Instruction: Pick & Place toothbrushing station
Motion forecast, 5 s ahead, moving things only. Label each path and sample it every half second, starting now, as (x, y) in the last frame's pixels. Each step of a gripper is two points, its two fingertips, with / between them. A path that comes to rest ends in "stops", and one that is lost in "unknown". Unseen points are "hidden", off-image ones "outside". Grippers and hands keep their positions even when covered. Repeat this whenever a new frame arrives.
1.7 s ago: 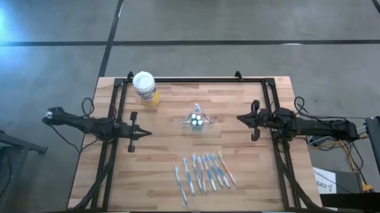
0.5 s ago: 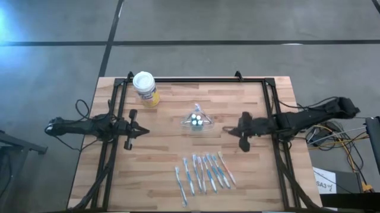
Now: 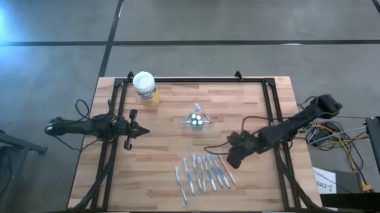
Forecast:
pink toothbrush: (227, 169) (227, 169) (227, 169) (228, 168) (225, 162) (222, 146) (230, 134) (239, 132) (234, 130) (221, 122) (208, 115)
robot's right gripper: (228, 153)/(229, 152) (224, 167)/(228, 161) (222, 168)/(227, 161) (225, 166)/(228, 161) (225, 161)/(225, 161) (212, 147)/(212, 147) (233, 134)/(233, 134) (239, 133)/(239, 133) (239, 131)/(239, 131) (224, 115)/(224, 115) (204, 113)/(204, 112)

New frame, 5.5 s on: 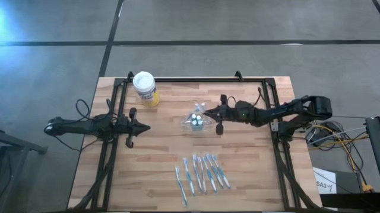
robot's right gripper: (203, 113)/(203, 112) (202, 114)/(202, 114) (202, 116)/(202, 115) (202, 118)/(202, 116) (202, 118)/(203, 114) (207, 115)/(208, 109) (230, 116)/(230, 113) (236, 119)/(236, 119) (236, 121)/(236, 120) (234, 123)/(234, 122) (229, 137)/(230, 137)

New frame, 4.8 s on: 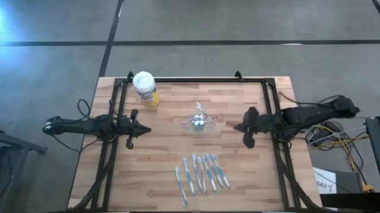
blue and white toothbrush: (221, 172) (221, 172) (221, 172) (221, 172) (222, 169) (219, 160) (203, 149) (190, 138) (187, 136) (185, 134) (182, 133)
robot's left gripper: (151, 131)/(151, 131) (151, 132)/(151, 132) (151, 132)/(151, 132) (151, 134)/(151, 134) (151, 134)/(151, 134) (151, 134)/(151, 134) (151, 133)/(151, 134) (152, 129)/(151, 132) (158, 124)/(157, 134) (171, 123)/(171, 133) (184, 126)/(184, 136)
robot's right gripper: (233, 129)/(233, 129) (223, 153)/(224, 148) (217, 166)/(221, 159) (218, 172)/(222, 165) (222, 169)/(224, 165) (220, 158)/(220, 158) (197, 150)/(197, 150) (187, 135)/(187, 135) (184, 133)/(184, 133) (181, 131)/(181, 131) (181, 131)/(181, 131)

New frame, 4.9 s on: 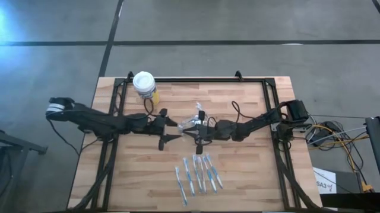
blue and white toothbrush: (182, 133) (182, 134) (180, 134) (171, 132) (171, 127) (184, 118) (189, 117) stops
robot's left gripper: (183, 125)/(182, 135) (184, 127)/(184, 135) (185, 134)/(185, 135) (175, 131)/(175, 132) (172, 128)/(172, 129) (189, 116)/(189, 116) (194, 118)/(194, 118) (193, 116)/(193, 120) (192, 113)/(191, 121) (167, 113)/(166, 120) (146, 124)/(146, 124)
robot's right gripper: (181, 131)/(181, 131) (181, 132)/(181, 131) (181, 132)/(181, 131) (189, 132)/(190, 127) (223, 127)/(222, 127) (228, 127)/(228, 126) stops

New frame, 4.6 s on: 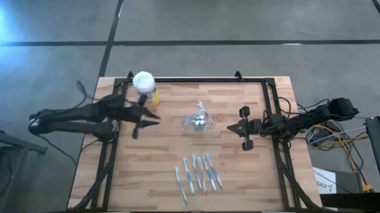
blue and white toothbrush: (215, 171) (215, 171) (215, 171) (215, 171) (215, 171) (215, 171) (215, 171) (214, 167) (215, 155) (226, 140) (238, 131)
robot's left gripper: (160, 118)/(159, 121) (145, 124)/(145, 125) (148, 128)/(148, 129) (149, 128)/(149, 129) (149, 130)/(149, 130) (149, 134)/(148, 134) stops
robot's right gripper: (227, 128)/(227, 127) (226, 129)/(226, 128) (218, 130)/(218, 130) (221, 147)/(221, 147) (210, 165)/(213, 160) (210, 171)/(216, 164) (213, 173)/(216, 168) (215, 168)/(215, 168) (211, 154)/(211, 154) (220, 146)/(220, 146) (237, 129)/(237, 129)

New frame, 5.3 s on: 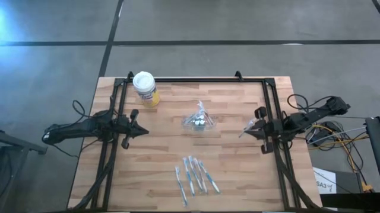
blue and white toothbrush: (246, 128) (246, 130) (246, 130) (246, 130) (246, 130) (246, 129) (241, 127) (237, 126) (230, 124) (219, 123) (217, 123)
robot's left gripper: (149, 133)/(149, 133) (149, 131)/(149, 131) (151, 125)/(151, 125) (151, 124)/(151, 124) (151, 123)/(151, 124) (151, 123)/(151, 124) (151, 122)/(151, 122) (154, 119)/(154, 119) (167, 114)/(167, 116) (192, 113)/(192, 119) (209, 117)/(208, 129)
robot's right gripper: (244, 131)/(244, 131) (244, 132)/(244, 132) (243, 131)/(243, 131) (244, 133)/(244, 133) (244, 133)/(244, 132) (244, 132)/(244, 131) (243, 129)/(243, 128) (237, 125)/(237, 125) (227, 126)/(227, 125) (215, 127)/(215, 126) (215, 125)/(215, 125)

